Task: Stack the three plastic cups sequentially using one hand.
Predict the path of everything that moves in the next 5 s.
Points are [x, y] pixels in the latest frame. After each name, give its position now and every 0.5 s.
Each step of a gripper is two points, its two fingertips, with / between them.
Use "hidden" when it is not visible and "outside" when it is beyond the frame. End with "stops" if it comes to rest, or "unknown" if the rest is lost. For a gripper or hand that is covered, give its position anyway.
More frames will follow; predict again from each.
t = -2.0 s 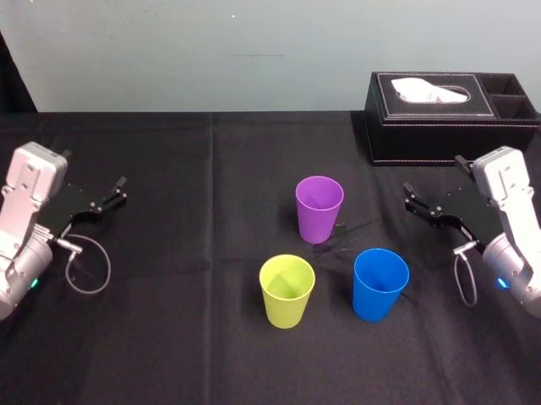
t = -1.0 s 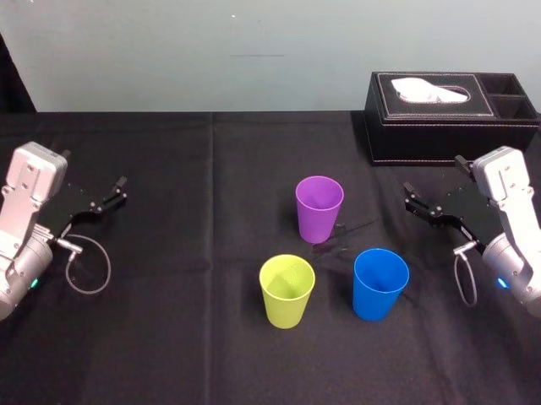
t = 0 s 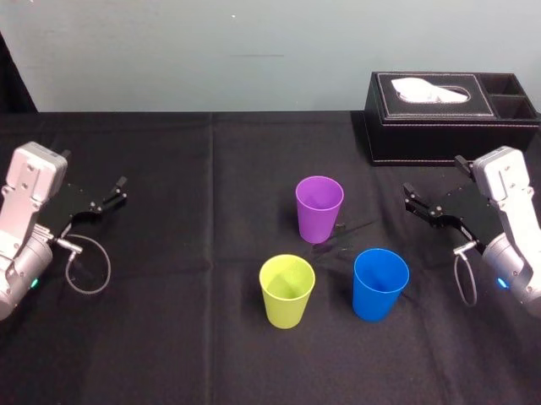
robot's right gripper: [406, 185]/[453, 161] [401, 185]/[448, 162] [419, 187]/[468, 165] [438, 201]/[488, 180] [453, 228]/[501, 205] [449, 275]/[489, 243] [424, 307]/[458, 269] [395, 313]/[427, 273] [376, 310]/[407, 270] [358, 305]/[388, 266] [357, 303]/[386, 267]

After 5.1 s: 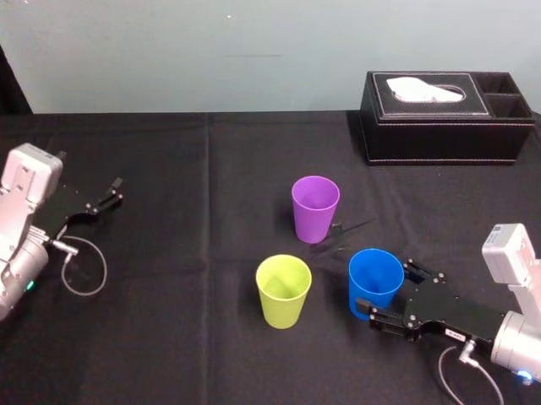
blue plastic cup: [374, 283] [373, 283] [375, 281] [382, 265] [380, 221] [363, 186] [340, 163] [327, 166] [323, 174] [321, 189] [319, 202]
robot's right gripper: [358, 302]/[385, 268] [361, 298]/[382, 270] [361, 298]/[382, 270] [372, 281]/[396, 255] [367, 234]/[393, 208] [343, 193]/[370, 169] [321, 174]/[347, 150] [309, 176]/[334, 153] [306, 186]/[331, 163] [307, 189]/[332, 165] [303, 192]/[337, 161]

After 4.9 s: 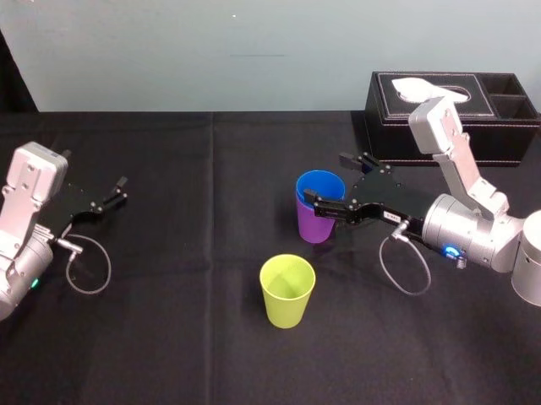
robot's right gripper: [303, 193]/[337, 161] [304, 192]/[338, 161] [322, 202]/[352, 166] [340, 264]/[360, 218] [322, 315]/[335, 267] [311, 321]/[324, 273] [295, 316]/[307, 268] [272, 315]/[283, 267] [270, 312]/[280, 269] [271, 307]/[279, 273] [271, 307]/[280, 273]

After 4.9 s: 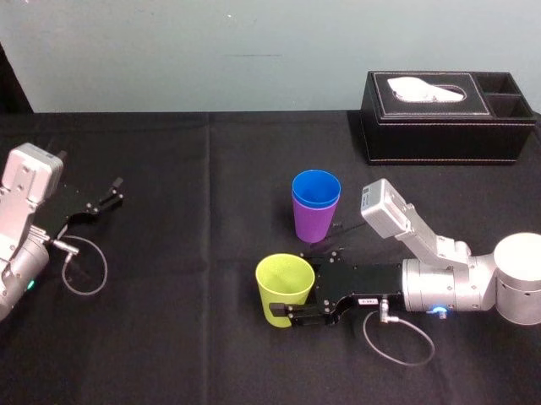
lime green plastic cup: [284, 289] [292, 268] [307, 233] [325, 183] [329, 158] [326, 156] [324, 162] [322, 172] [321, 180] [321, 187] [320, 195]
robot's right gripper: [271, 307]/[280, 273] [274, 293]/[285, 257] [291, 247]/[304, 212] [304, 194]/[321, 164] [308, 166]/[327, 139] [306, 166]/[324, 141] [304, 175]/[322, 149] [303, 186]/[321, 161] [302, 188]/[323, 158] [301, 190]/[325, 156] [303, 188]/[329, 153]

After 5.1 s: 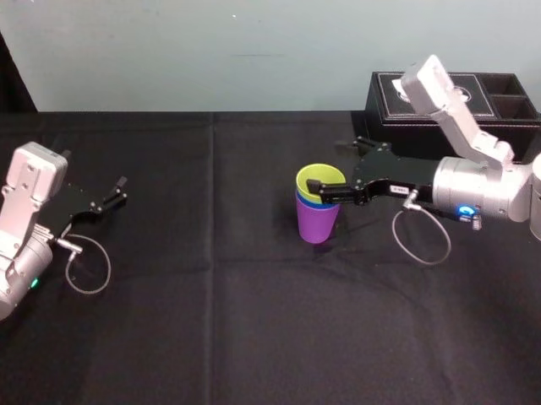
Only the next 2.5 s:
robot's right gripper: [308, 183]/[335, 150] [358, 161]/[392, 133] [391, 171]/[426, 147] [396, 182]/[430, 160] stops

